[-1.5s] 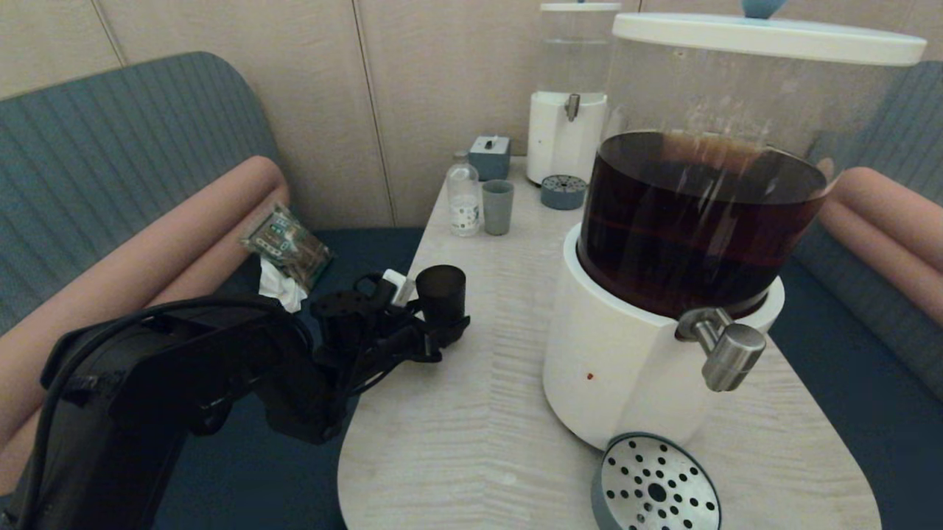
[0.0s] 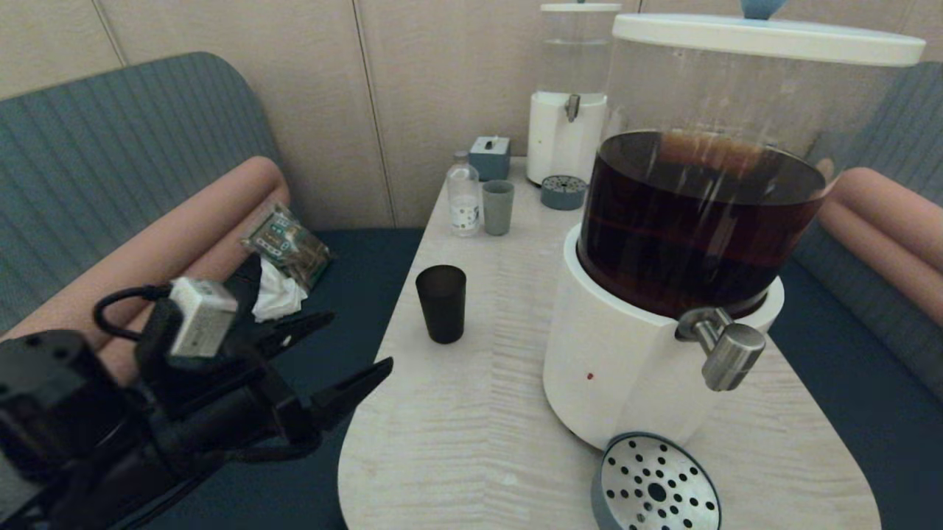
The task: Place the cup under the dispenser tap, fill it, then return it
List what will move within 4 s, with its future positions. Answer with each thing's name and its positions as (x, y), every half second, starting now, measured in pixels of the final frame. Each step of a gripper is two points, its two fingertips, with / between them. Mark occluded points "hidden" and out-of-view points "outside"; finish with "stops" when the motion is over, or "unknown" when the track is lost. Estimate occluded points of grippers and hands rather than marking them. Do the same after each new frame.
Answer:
robot's left gripper: (330, 313)/(388, 359) (244, 323)/(281, 359) outside outside outside outside outside stops

